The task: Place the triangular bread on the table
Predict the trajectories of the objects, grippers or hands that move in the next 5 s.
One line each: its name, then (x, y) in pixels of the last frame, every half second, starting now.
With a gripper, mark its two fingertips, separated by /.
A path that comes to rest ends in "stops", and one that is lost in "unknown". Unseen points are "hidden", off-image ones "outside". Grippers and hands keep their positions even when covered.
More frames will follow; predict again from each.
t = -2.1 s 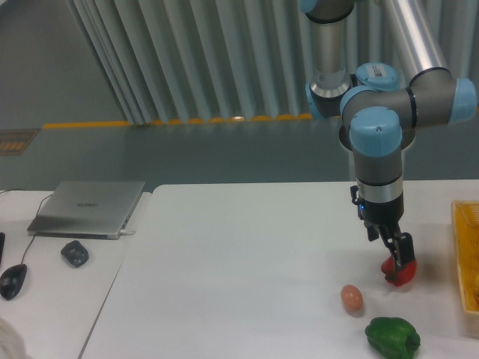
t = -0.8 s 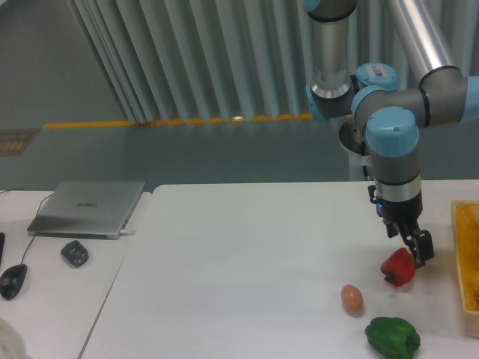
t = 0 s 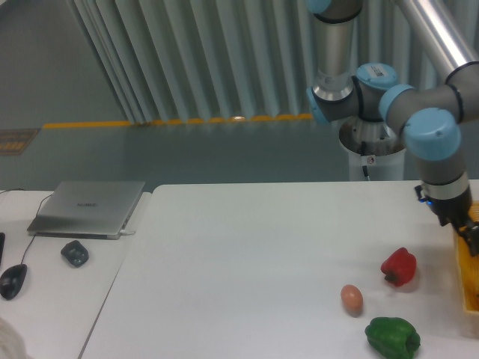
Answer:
gripper: outside/(449, 223) outside outside outside outside outside outside outside outside outside outside

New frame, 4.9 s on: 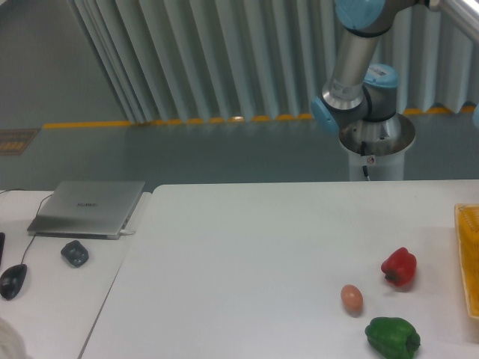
gripper: outside outside outside outside outside outside outside outside outside outside (473, 231)/(472, 230)

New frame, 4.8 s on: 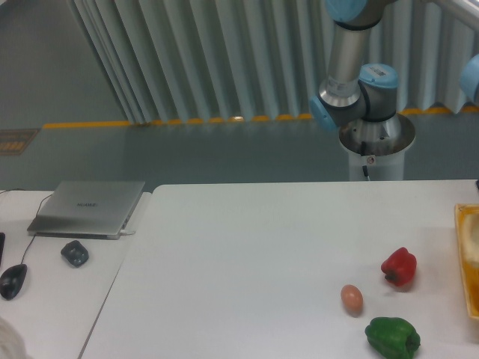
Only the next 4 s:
triangular bread: (474, 239) (420, 256) (370, 264) (321, 272) (296, 276) (292, 277) stops
gripper: outside (430, 240)/(428, 239) (361, 241)/(360, 240) (318, 254)/(315, 252) (330, 270)/(303, 254) (339, 277)/(305, 258) (376, 267)/(354, 241) (403, 264)/(385, 234) unknown

